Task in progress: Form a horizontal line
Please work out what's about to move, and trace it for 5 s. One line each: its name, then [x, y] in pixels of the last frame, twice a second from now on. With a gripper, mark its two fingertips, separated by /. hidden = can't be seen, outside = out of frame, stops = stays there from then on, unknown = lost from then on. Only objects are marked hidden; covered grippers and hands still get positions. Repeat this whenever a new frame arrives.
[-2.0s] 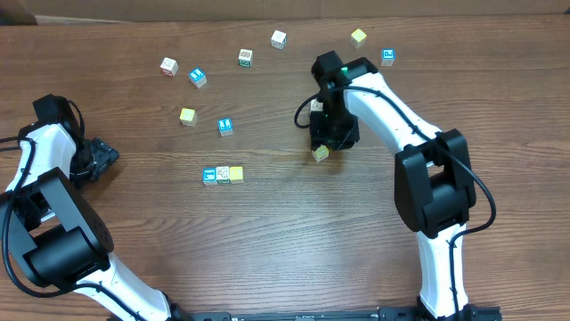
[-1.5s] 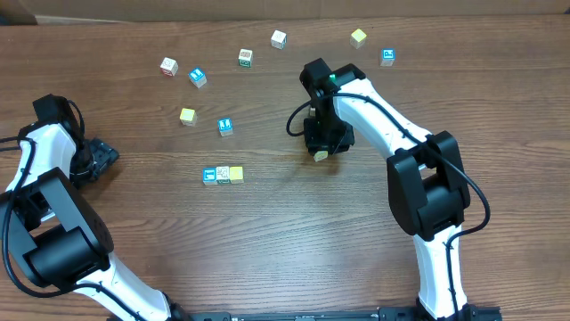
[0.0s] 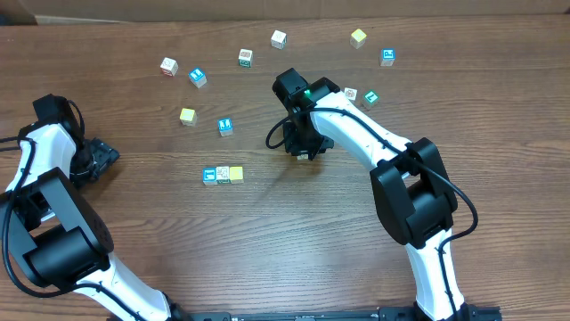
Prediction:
yellow block: [303, 152] [285, 159] [267, 168] [263, 172] stops
robot's right gripper: [300, 151]/[310, 150] [286, 157]/[295, 156] [262, 170]/[271, 169] [263, 172]/[272, 172] [261, 171]/[271, 171] [260, 173]/[270, 173] [257, 174]/[270, 173] [249, 166]/[272, 165] [263, 149]/[282, 149] [284, 156]/[284, 156] [282, 165]/[282, 165]

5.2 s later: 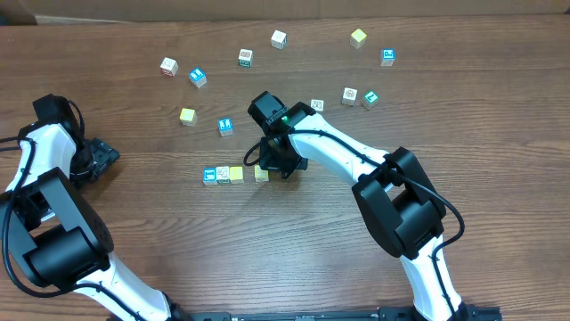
robot's right gripper: [278, 168]/[278, 168] [272, 174]/[272, 174] [273, 171]/[273, 171] [273, 171]/[273, 171] [273, 174]/[273, 174] [264, 175]/[265, 175] stops

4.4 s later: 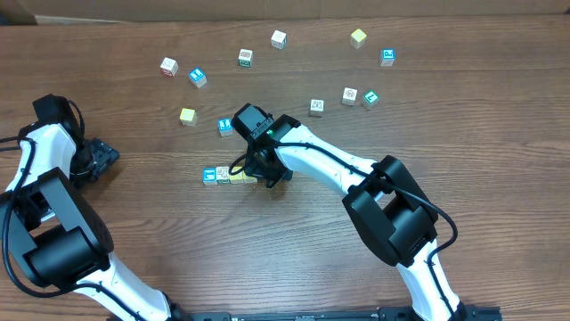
robot's right gripper: [265, 173]/[266, 173] [265, 173]/[265, 173] [264, 173]/[264, 173] [262, 172]/[262, 172] [260, 174]/[260, 174] [260, 173]/[260, 173] [273, 168]/[273, 168] [296, 157]/[296, 157] [332, 136]/[334, 137] [357, 128]/[376, 139] [353, 137]/[392, 140]

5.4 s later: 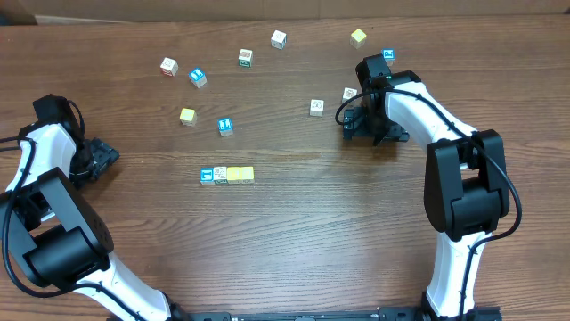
robot's right gripper: [353, 138]/[391, 139] [353, 138]/[391, 138] [352, 138]/[391, 138] [352, 138]/[391, 138] [352, 138]/[391, 138] [352, 136]/[391, 137] [351, 121]/[351, 121] [248, 92]/[248, 92] [210, 136]/[210, 136] [215, 148]/[215, 148] [219, 150]/[219, 150]

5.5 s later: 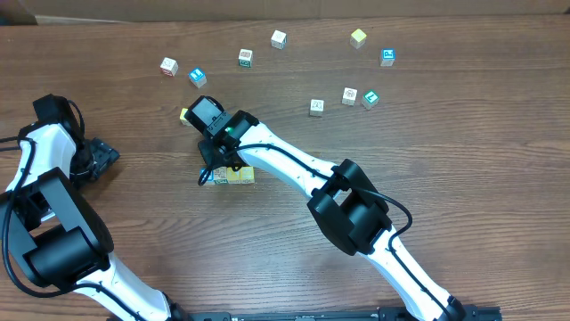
robot's right gripper: [221, 153]/[221, 153] [220, 156]/[220, 156] [221, 158]/[221, 158] [222, 159]/[223, 159] [223, 159]/[223, 159] [223, 159]/[223, 159] [223, 160]/[224, 160] [221, 153]/[222, 153] [242, 143]/[244, 142] [275, 139]/[283, 137] [292, 137]/[330, 133]

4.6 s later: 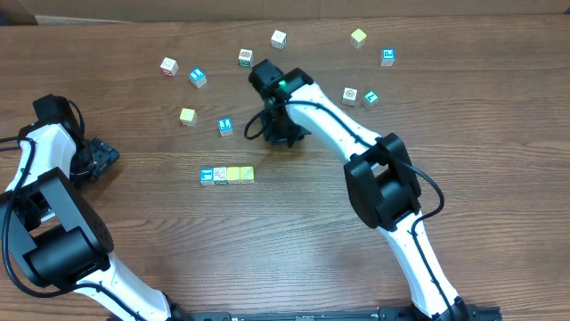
robot's left gripper: [77, 198]/[107, 167] [77, 198]/[107, 167] [77, 198]/[107, 167] [77, 198]/[107, 167] [77, 198]/[107, 167] [77, 198]/[107, 167] [77, 198]/[107, 167] [77, 198]/[107, 167] [77, 198]/[107, 167] [40, 178]/[71, 140] [29, 183]/[63, 143]
robot's right gripper: [281, 140]/[291, 138] [293, 137]/[330, 133] [292, 137]/[330, 133] [292, 137]/[330, 133] [292, 137]/[330, 133] [292, 137]/[330, 133] [292, 136]/[330, 133] [307, 128]/[345, 127] stops

